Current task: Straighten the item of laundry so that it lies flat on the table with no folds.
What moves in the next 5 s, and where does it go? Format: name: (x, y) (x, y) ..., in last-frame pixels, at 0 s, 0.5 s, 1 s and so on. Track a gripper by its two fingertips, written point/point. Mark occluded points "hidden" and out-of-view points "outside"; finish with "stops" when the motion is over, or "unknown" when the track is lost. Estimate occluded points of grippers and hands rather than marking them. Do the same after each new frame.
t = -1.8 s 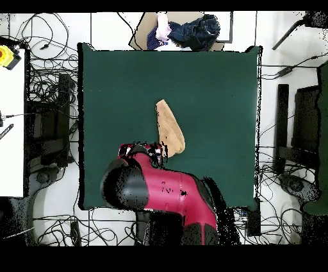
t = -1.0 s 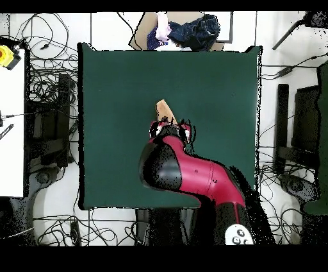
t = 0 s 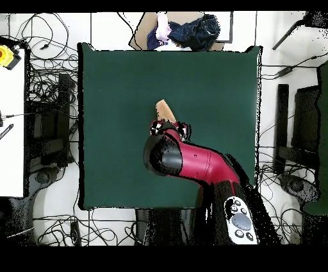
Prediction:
tan towel: (170, 131) (170, 131) (170, 131) (170, 131) (170, 131) (170, 131) (170, 132) (170, 132) (171, 136) (172, 141) (172, 140)
gripper: (166, 121)/(177, 122) (165, 119)/(176, 120) (168, 112)/(178, 113) (167, 114)/(177, 115) (166, 112)/(176, 113) (165, 110)/(174, 110) (164, 110)/(172, 110) (163, 110)/(172, 110) (164, 115)/(173, 115) (163, 120)/(172, 120) (162, 118)/(171, 117)

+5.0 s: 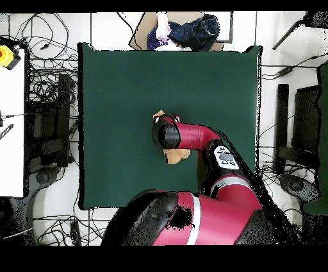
gripper: (162, 118)/(171, 117) (166, 116)/(166, 116) (165, 116)/(165, 116) (161, 116)/(161, 116) (157, 119)/(157, 119) (155, 121)/(165, 119) (153, 125)/(163, 123) (150, 123)/(160, 121) (151, 124)/(160, 123) (153, 125)/(162, 126) (153, 116)/(162, 118)

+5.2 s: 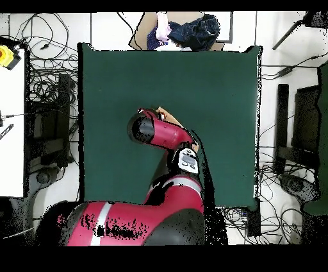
gripper: (151, 112)/(160, 114) (141, 97)/(150, 99) (142, 90)/(150, 92) (146, 91)/(155, 93) (149, 93)/(157, 96) (149, 96)/(158, 99) (150, 99)/(158, 102) (150, 101)/(159, 104) (151, 104)/(159, 107) (153, 110)/(161, 113) (155, 116)/(162, 119)

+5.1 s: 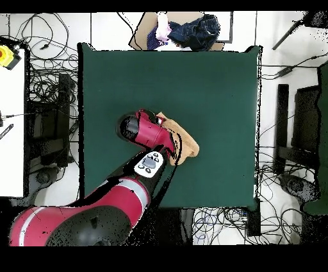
tan towel: (177, 140) (177, 140) (177, 140) (177, 140) (177, 140) (175, 139) (164, 136) (147, 130) (132, 133) (125, 143) (134, 142)
gripper: (155, 115)/(163, 119) (159, 116)/(161, 117) (161, 116)/(161, 116) (161, 116)/(161, 116) (162, 117)/(162, 117) (160, 119)/(160, 119) (157, 122)/(157, 122) (140, 124)/(140, 124) (119, 134)/(119, 134) (116, 144)/(116, 144) (130, 142)/(130, 142)

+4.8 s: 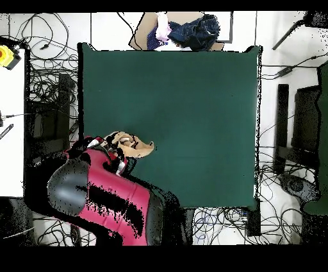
tan towel: (128, 145) (140, 140) (156, 142) (160, 145) (155, 146) (159, 141) (150, 142) (160, 137) (166, 134) (149, 134) (161, 129)
gripper: (118, 147)/(118, 147) (135, 141)/(135, 141) (159, 142)/(159, 142) (163, 148)/(163, 148) (157, 149)/(157, 149) (156, 148)/(156, 148) (153, 152)/(153, 152) (162, 152)/(162, 152) (160, 144)/(160, 144) (155, 141)/(155, 141) (157, 133)/(157, 133)

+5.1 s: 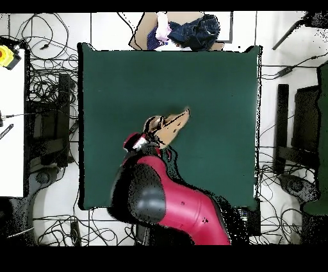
tan towel: (165, 128) (116, 137) (107, 132) stops
gripper: (151, 135)/(151, 135) (140, 137)/(140, 137) (140, 137)/(140, 137) (140, 136)/(140, 136) (140, 135)/(145, 138) (139, 139)/(149, 145) (148, 138)/(157, 144) (153, 132)/(162, 138) (149, 130)/(158, 136) (141, 128)/(150, 133) (139, 126)/(148, 131)

